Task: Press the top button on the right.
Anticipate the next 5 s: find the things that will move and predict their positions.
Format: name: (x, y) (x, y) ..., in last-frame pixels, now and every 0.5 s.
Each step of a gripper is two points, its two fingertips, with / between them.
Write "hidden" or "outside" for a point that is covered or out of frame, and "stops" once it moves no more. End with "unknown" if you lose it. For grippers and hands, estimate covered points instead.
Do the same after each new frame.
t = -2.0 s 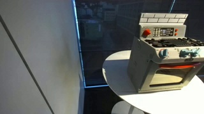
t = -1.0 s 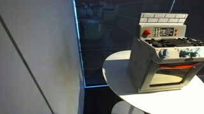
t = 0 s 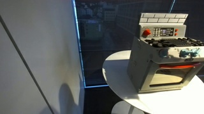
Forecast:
black robot gripper: outside (203, 17)/(203, 18) (199, 19)/(203, 21) (195, 22)/(203, 24) (195, 22)/(203, 25) (193, 23)/(203, 25) (190, 26)/(203, 28) (186, 27)/(203, 29) (184, 28)/(203, 30) (182, 29)/(201, 31) (181, 30)/(199, 32)

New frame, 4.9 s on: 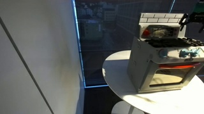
black robot gripper: (181, 30)/(200, 32) (179, 31)/(198, 33) (177, 31)/(196, 33) (177, 30)/(195, 32) (176, 30)/(194, 32) (176, 29)/(194, 32) (177, 29)/(194, 31) (180, 32)/(198, 33) (188, 30)/(203, 31) (195, 28)/(203, 30) outside

